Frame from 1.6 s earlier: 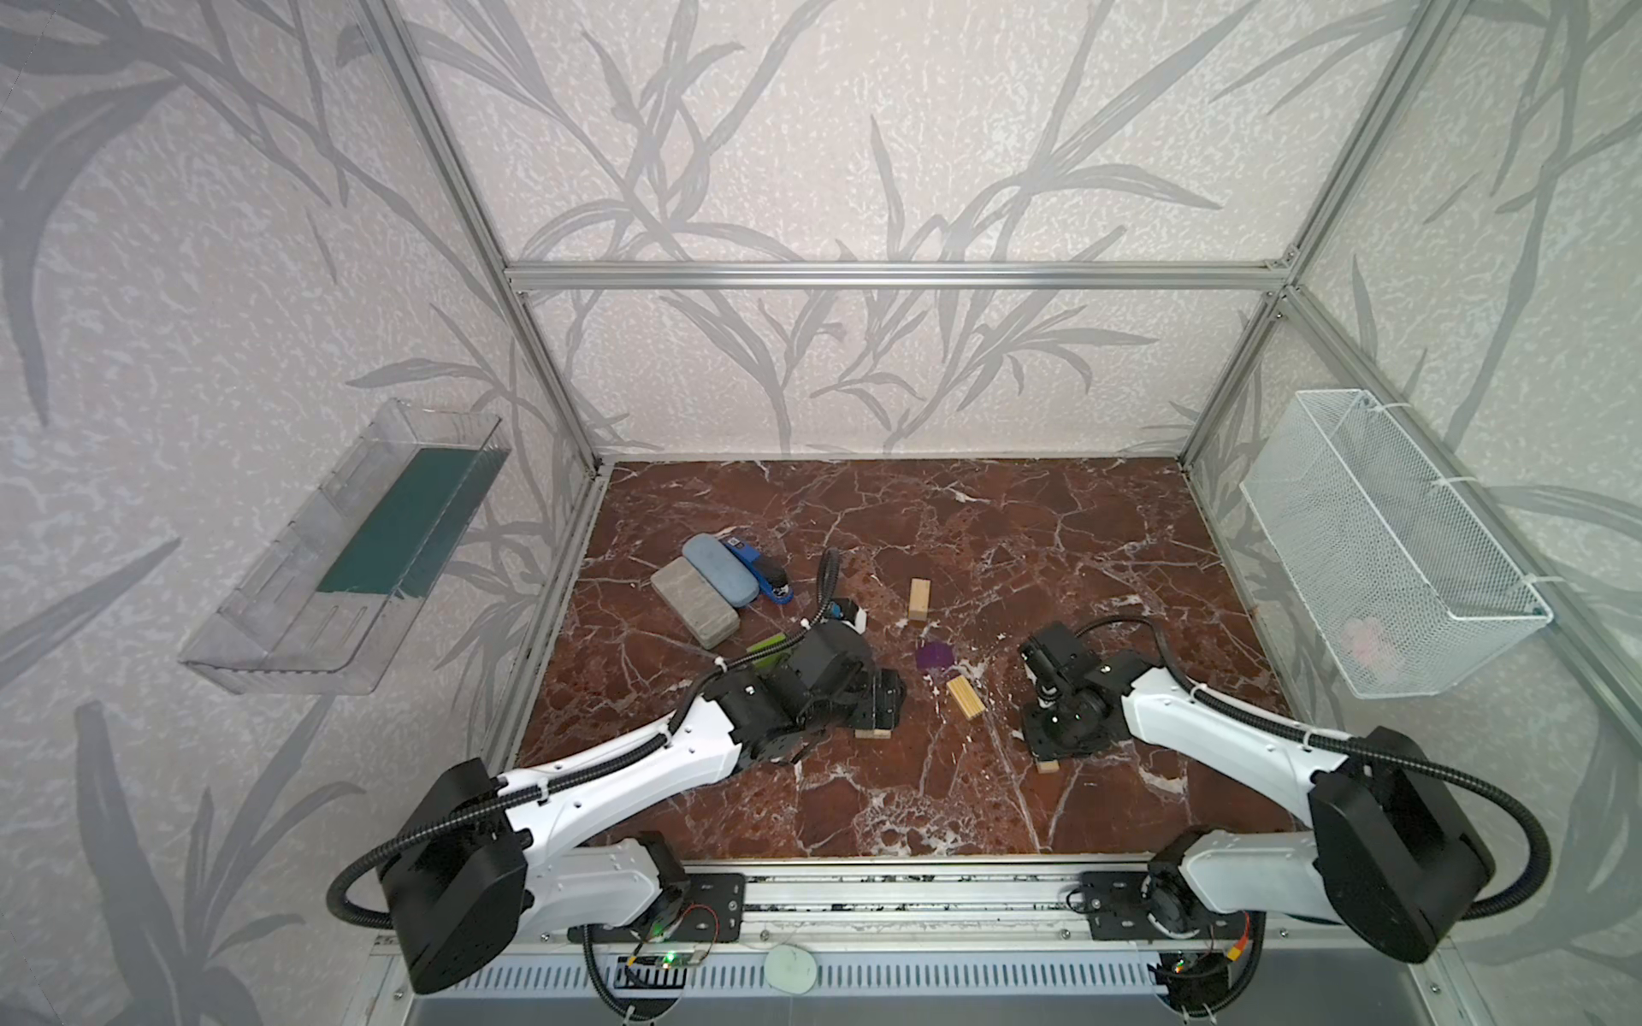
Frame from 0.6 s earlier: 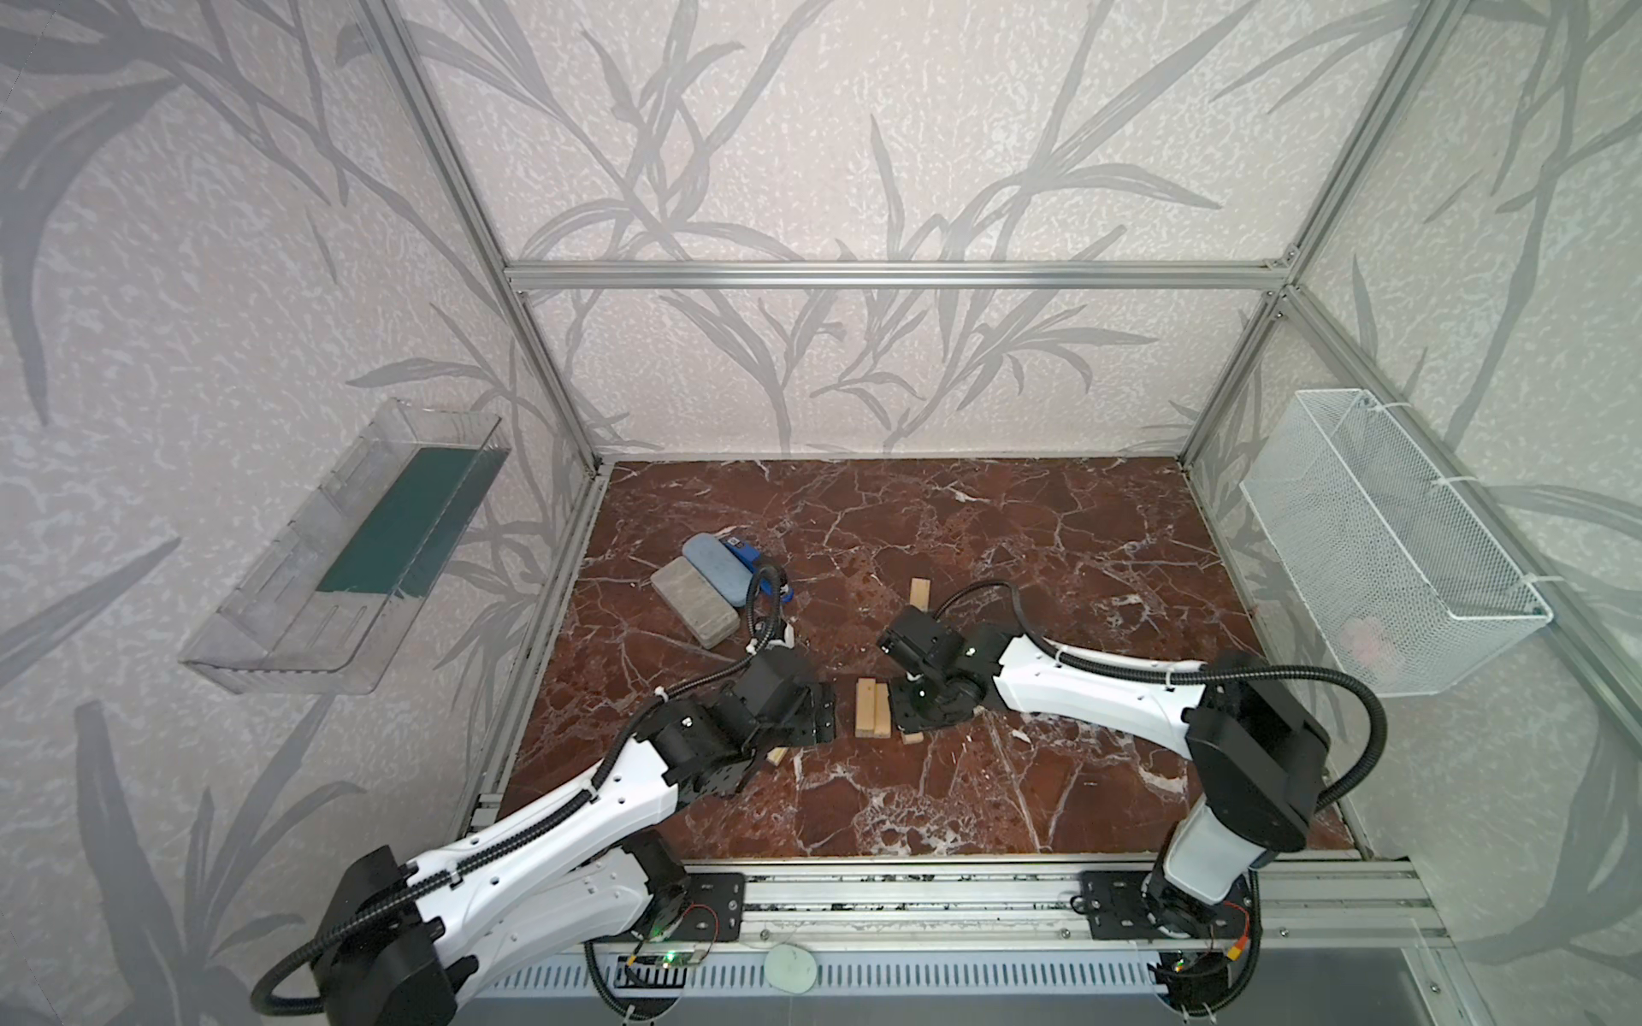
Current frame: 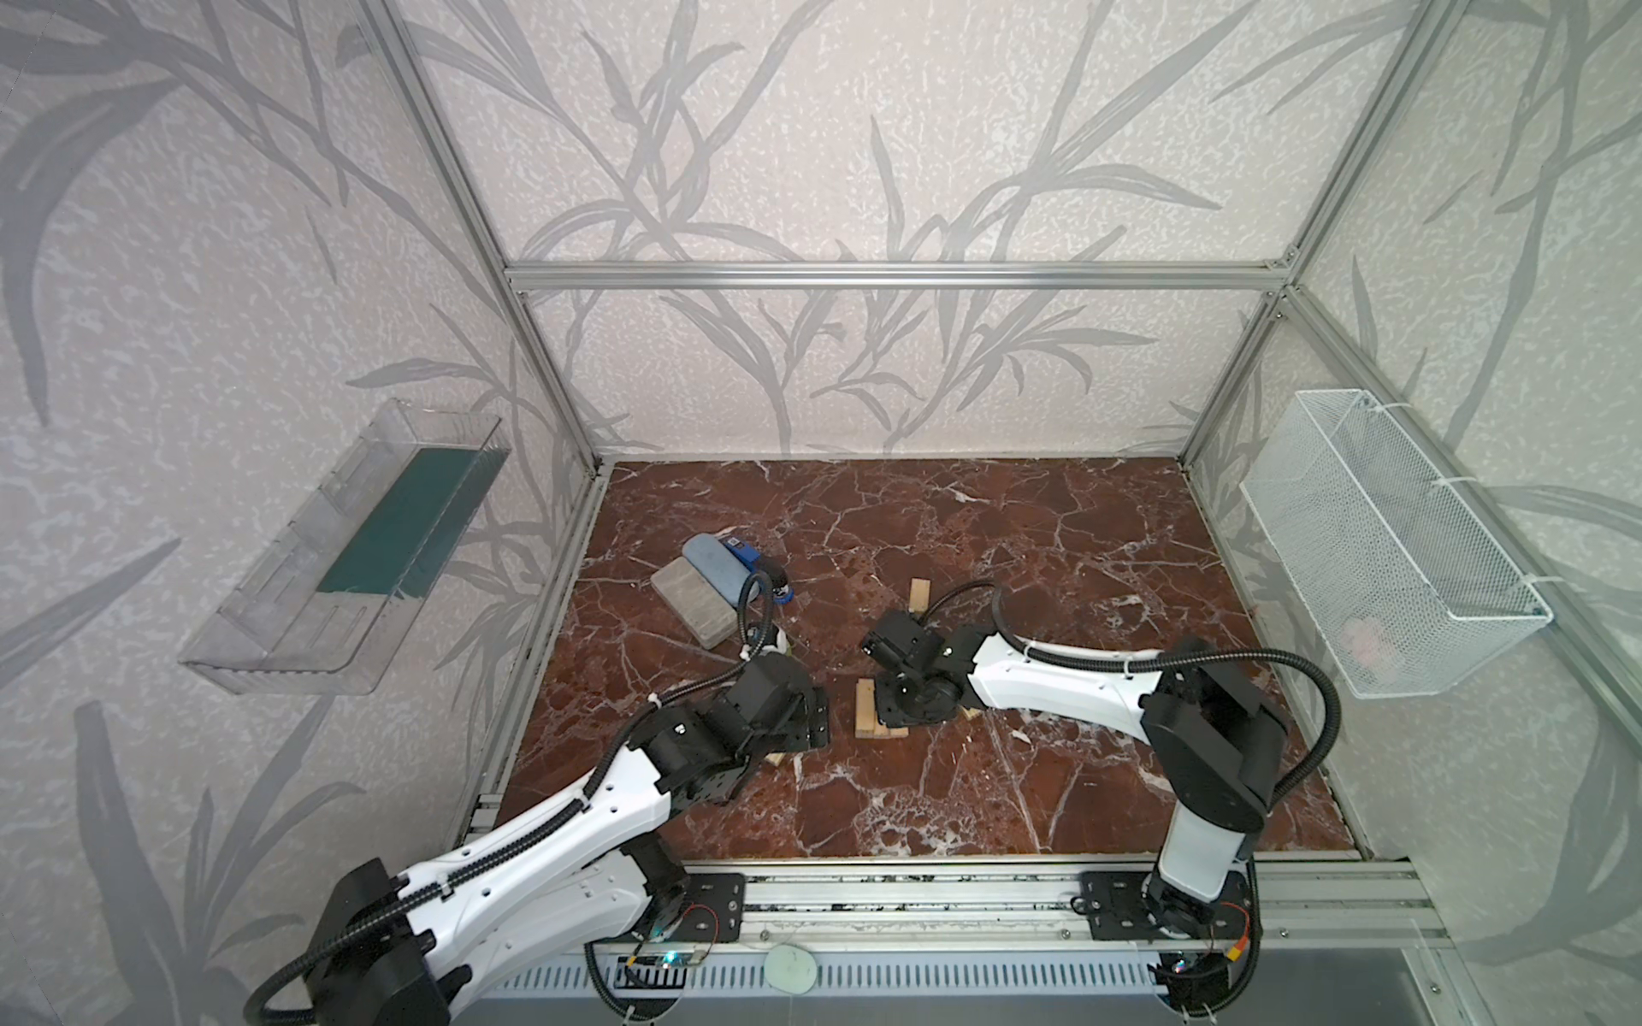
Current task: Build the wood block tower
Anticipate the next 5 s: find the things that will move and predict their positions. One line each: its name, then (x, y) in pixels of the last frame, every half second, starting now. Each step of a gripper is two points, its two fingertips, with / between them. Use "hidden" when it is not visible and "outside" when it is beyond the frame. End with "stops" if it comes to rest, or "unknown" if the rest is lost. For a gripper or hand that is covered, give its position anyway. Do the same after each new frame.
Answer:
robot's right gripper: (885, 711)/(902, 710) (880, 707)/(897, 706) (878, 707)/(897, 707) (875, 706)/(897, 705) (885, 708)/(904, 709) (884, 709)/(903, 711) (881, 711)/(896, 712) (876, 710)/(893, 712) (876, 709)/(893, 710) (884, 682)/(904, 684) (927, 673)/(960, 670)

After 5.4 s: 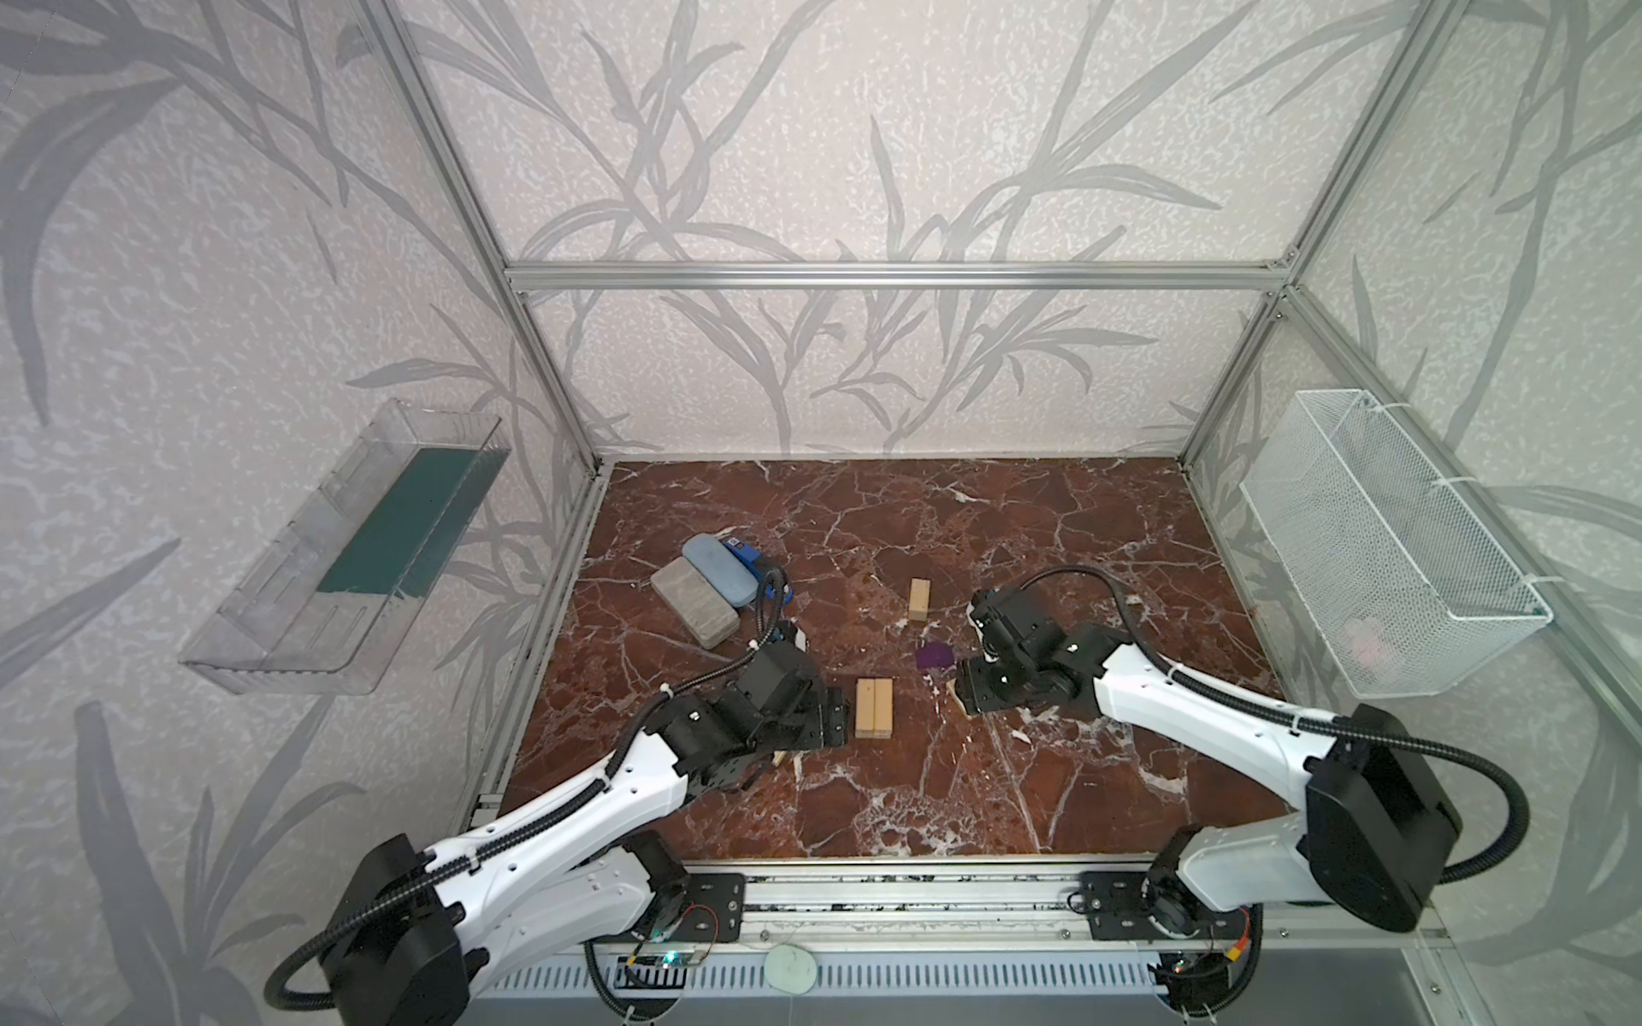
robot's left gripper: (788, 712)/(849, 709) (808, 709)/(869, 709) (819, 702)/(879, 702) (819, 700)/(882, 700) (813, 693)/(877, 692) (777, 700)/(843, 698) (751, 711)/(818, 706) (740, 713)/(807, 706) stops
robot's right gripper: (957, 690)/(996, 683) (956, 713)/(995, 701) (952, 705)/(983, 694) (956, 703)/(975, 696) (949, 705)/(969, 700) (919, 699)/(941, 697) (877, 702)/(899, 702) (862, 702)/(883, 702) stops

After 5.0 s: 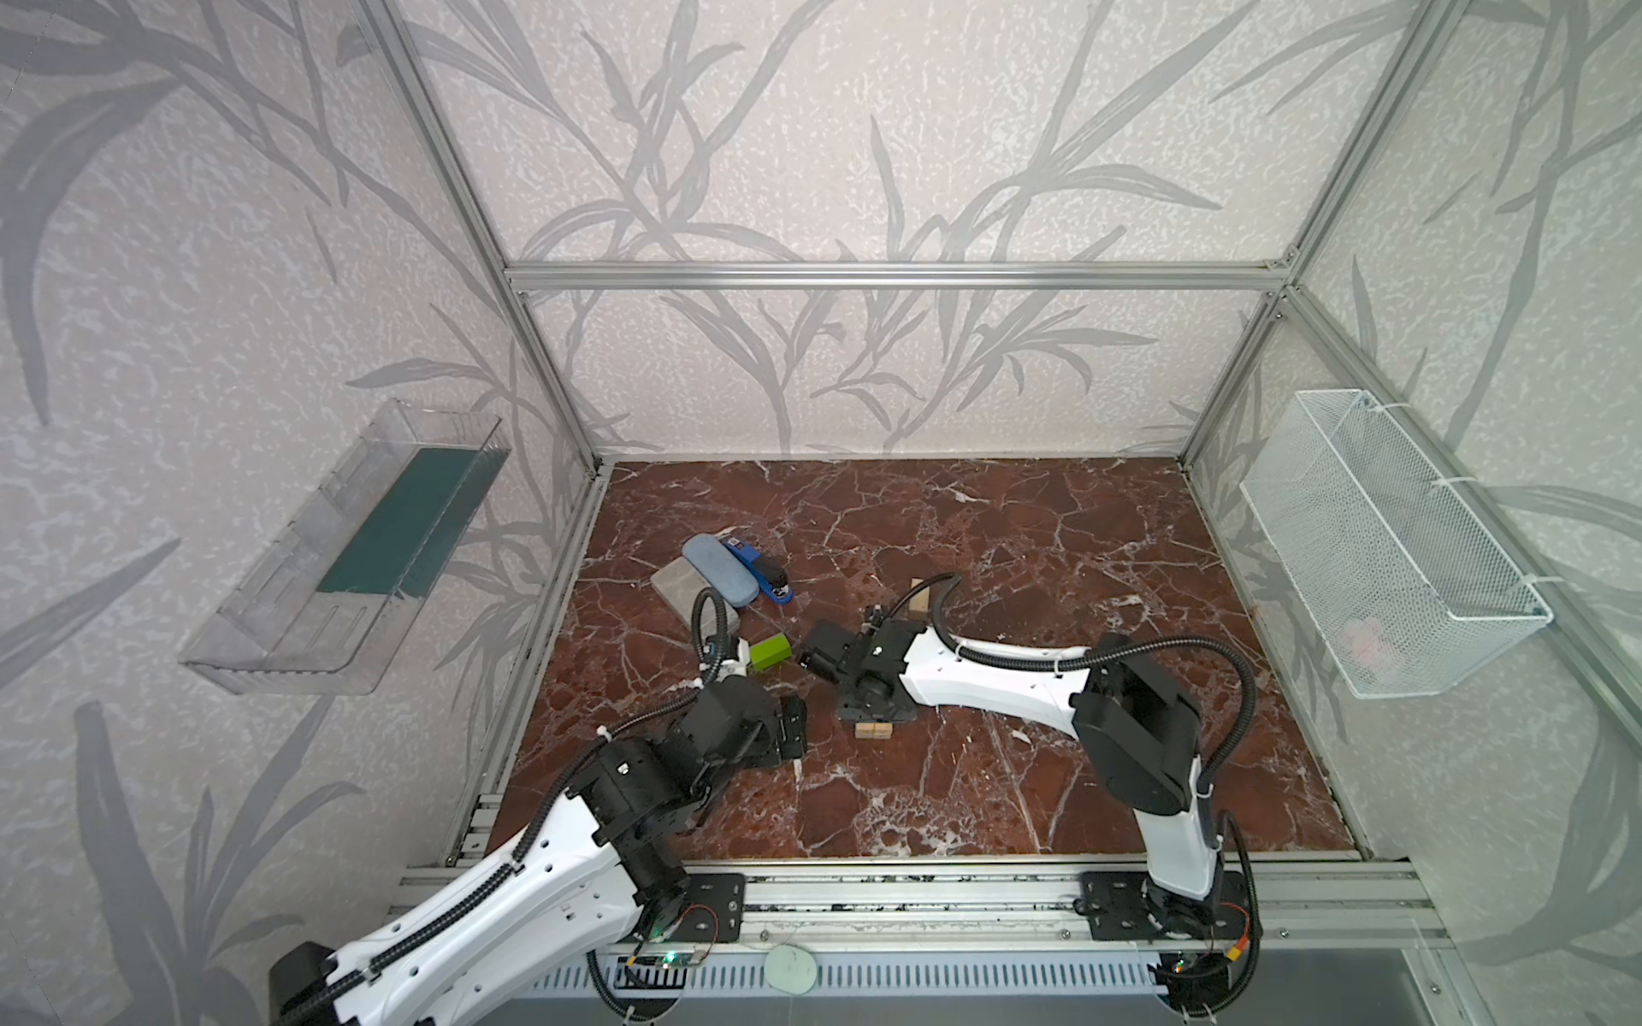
robot's left gripper: (736, 715)/(804, 707) (736, 715)/(804, 707) (736, 715)/(804, 706) (736, 715)/(804, 706) (737, 715)/(805, 707) (737, 716)/(805, 708) (734, 715)/(802, 707) (748, 712)/(813, 706) (761, 716)/(819, 711) (764, 730)/(812, 725) (776, 742)/(812, 741)
robot's right gripper: (859, 699)/(886, 700) (859, 695)/(887, 696) (860, 692)/(884, 693) (859, 692)/(884, 693) (860, 688)/(885, 690) (856, 685)/(887, 687) (894, 652)/(947, 650) (931, 701)/(983, 676) (914, 727)/(955, 685) (912, 721)/(953, 678) (915, 712)/(958, 670)

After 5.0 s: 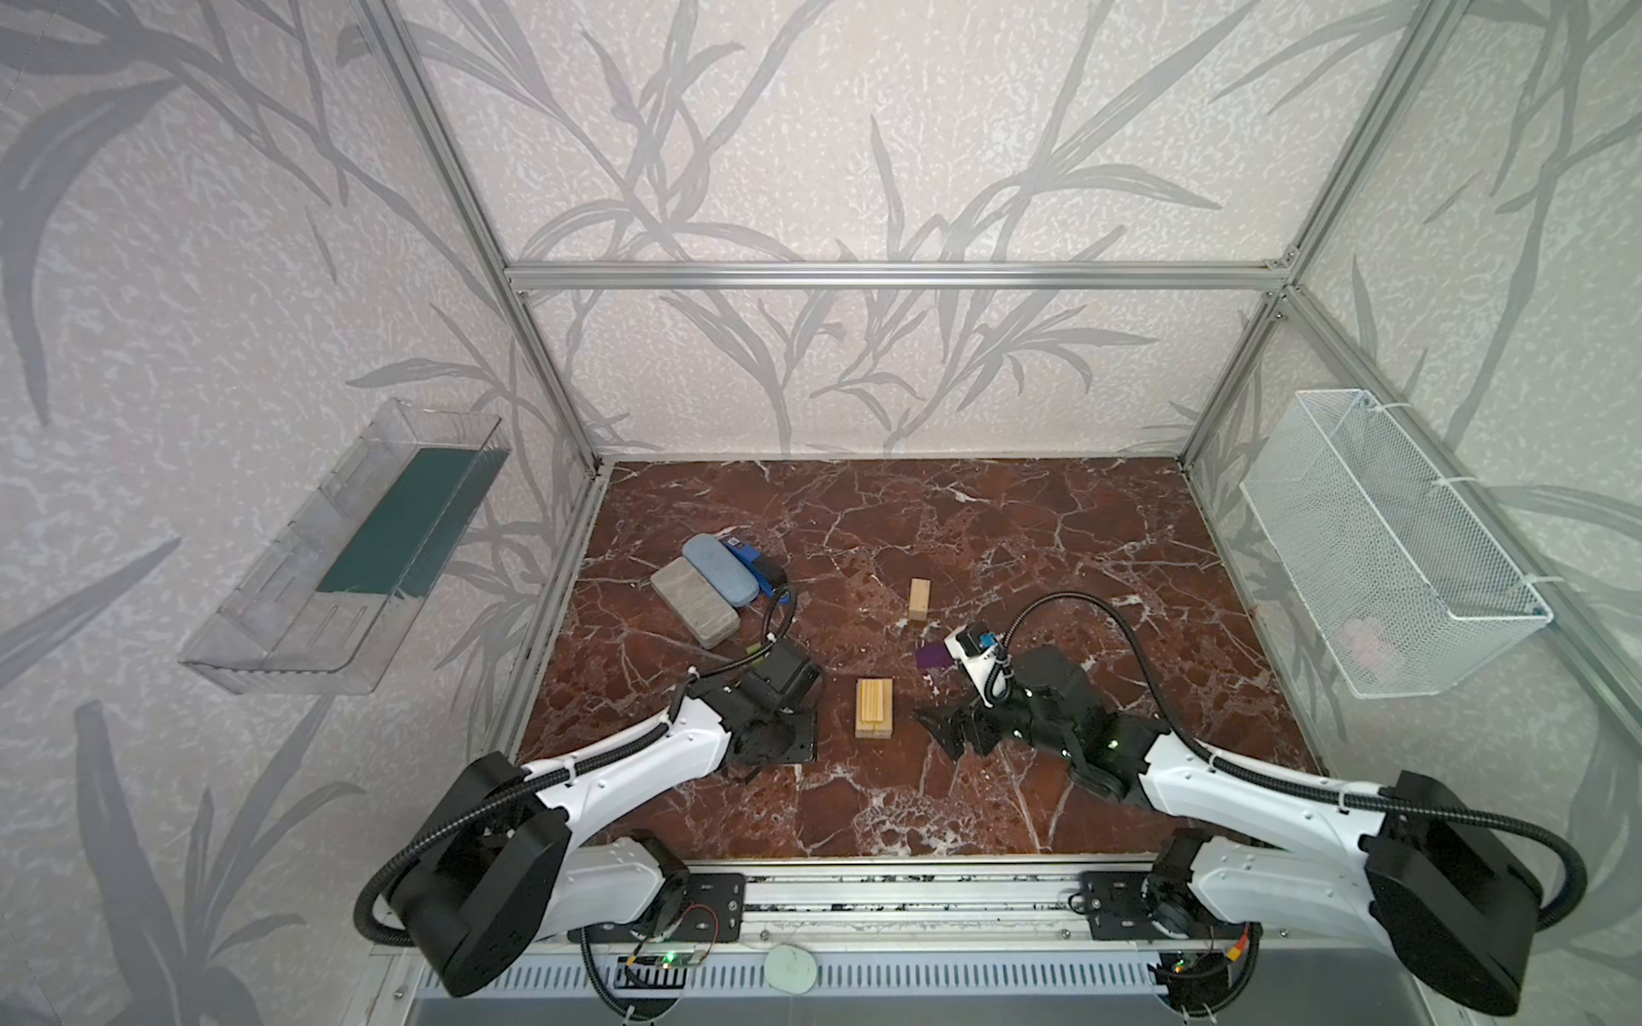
robot's left gripper: (776, 742)/(812, 741) (779, 738)/(811, 741) (778, 746)/(804, 746) (782, 745)/(800, 746) (795, 725)/(811, 724) (854, 711)/(870, 712) (873, 699)/(888, 700) stops

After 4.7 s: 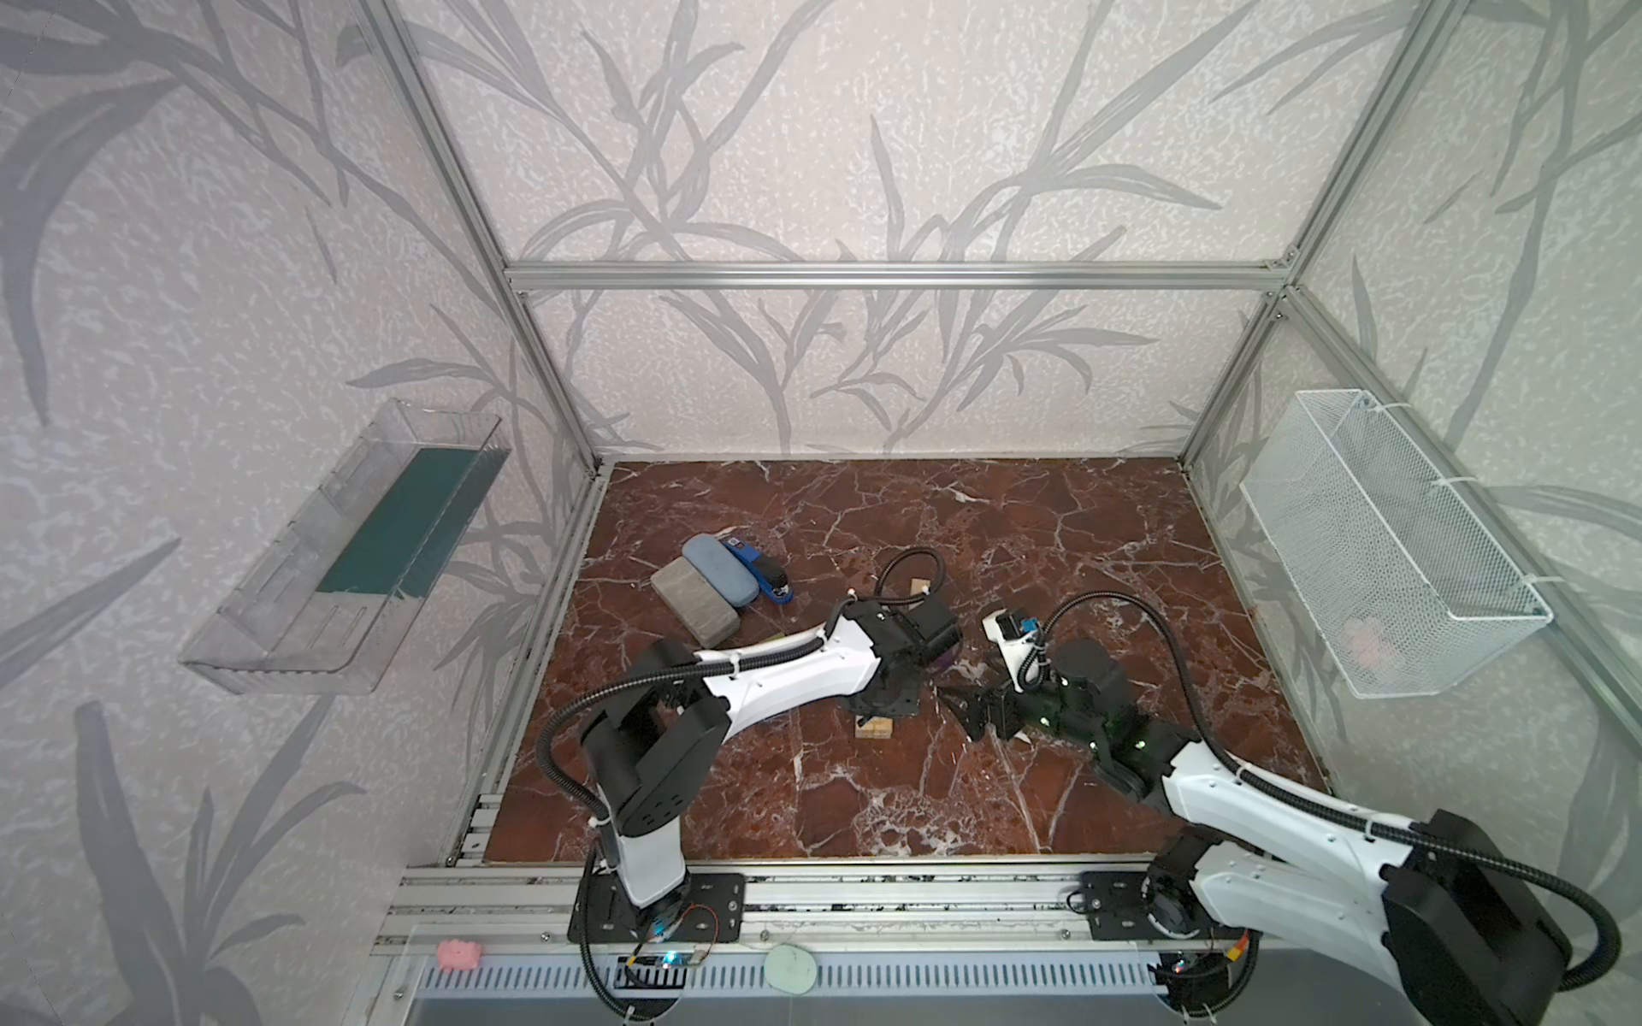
robot's left gripper: (867, 699)/(885, 701) (863, 698)/(886, 700) (864, 699)/(887, 701) (864, 700)/(887, 701) (862, 700)/(888, 701) (848, 674)/(891, 676) (776, 640)/(824, 640) (761, 629)/(812, 630) (764, 631)/(816, 632) (777, 646)/(818, 648) (778, 663)/(807, 662)
robot's right gripper: (939, 690)/(982, 659) (939, 690)/(983, 659) (939, 690)/(984, 658) (940, 689)/(984, 658) (940, 689)/(984, 658) (939, 693)/(984, 662) (924, 704)/(959, 668) (902, 728)/(935, 680) stops

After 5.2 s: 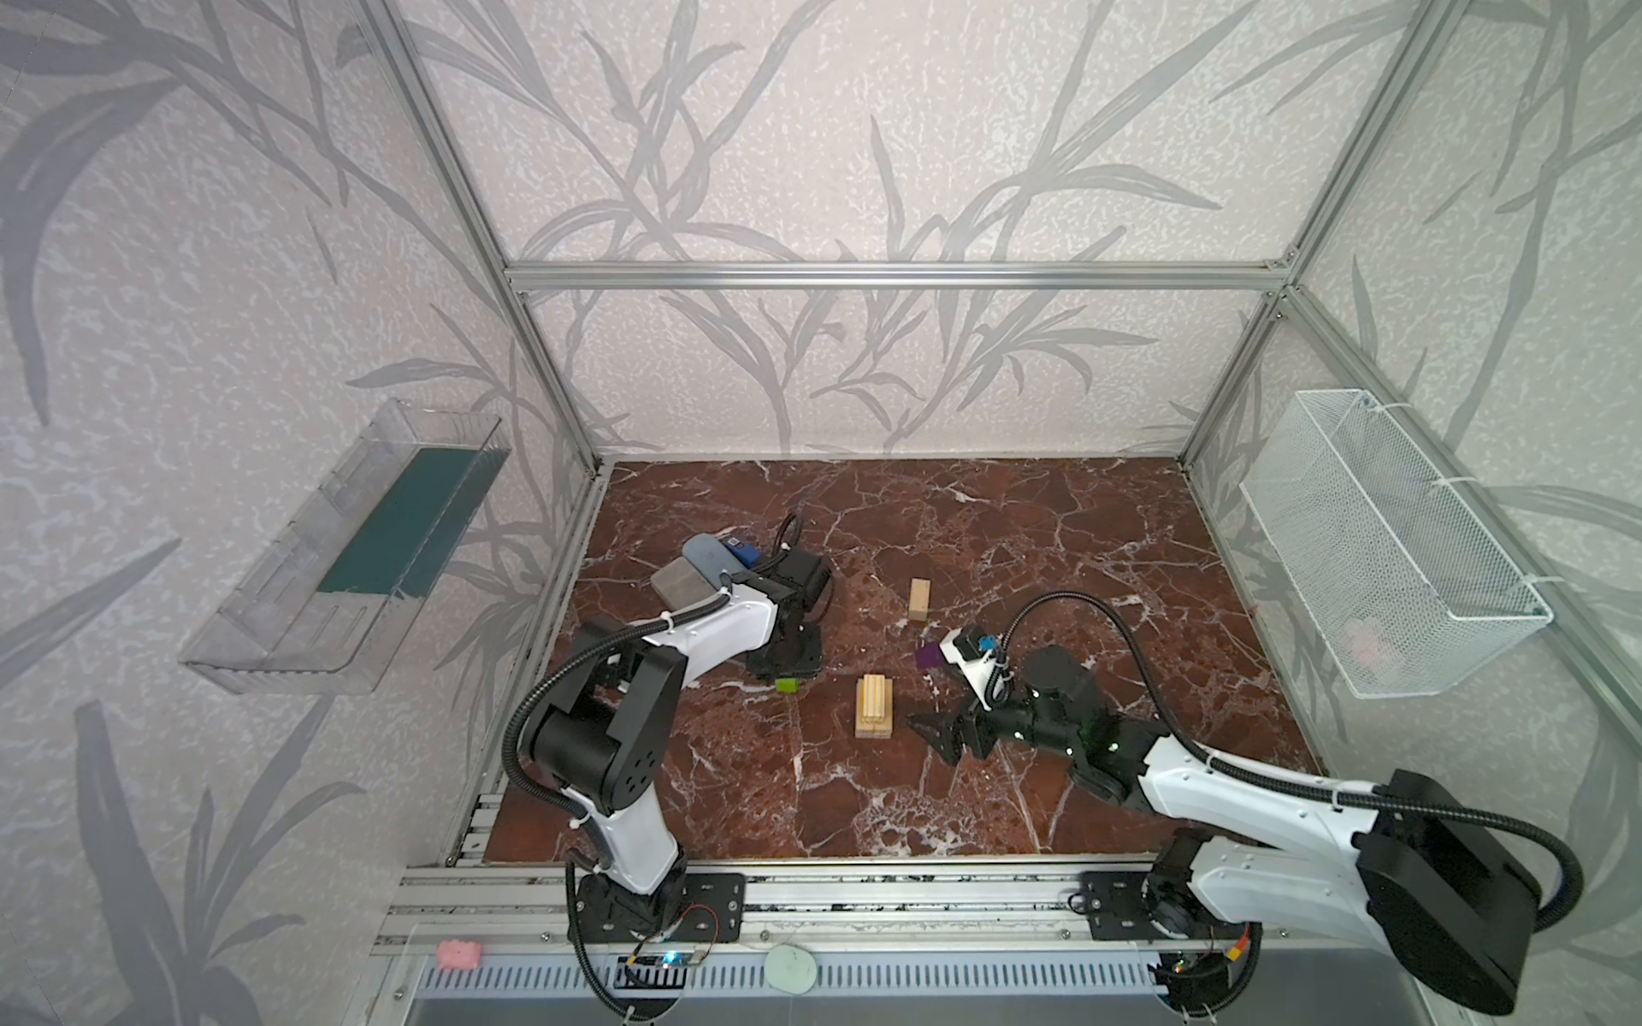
green block: (788, 675) (789, 675) (792, 673) (809, 674) (845, 686) (869, 689) stops
robot's left gripper: (779, 670)/(805, 669) (780, 672)/(801, 672) (785, 674)/(802, 674) (807, 665)/(824, 664) (849, 678)/(867, 678) (868, 681)/(886, 681) (869, 687)/(887, 688) stops

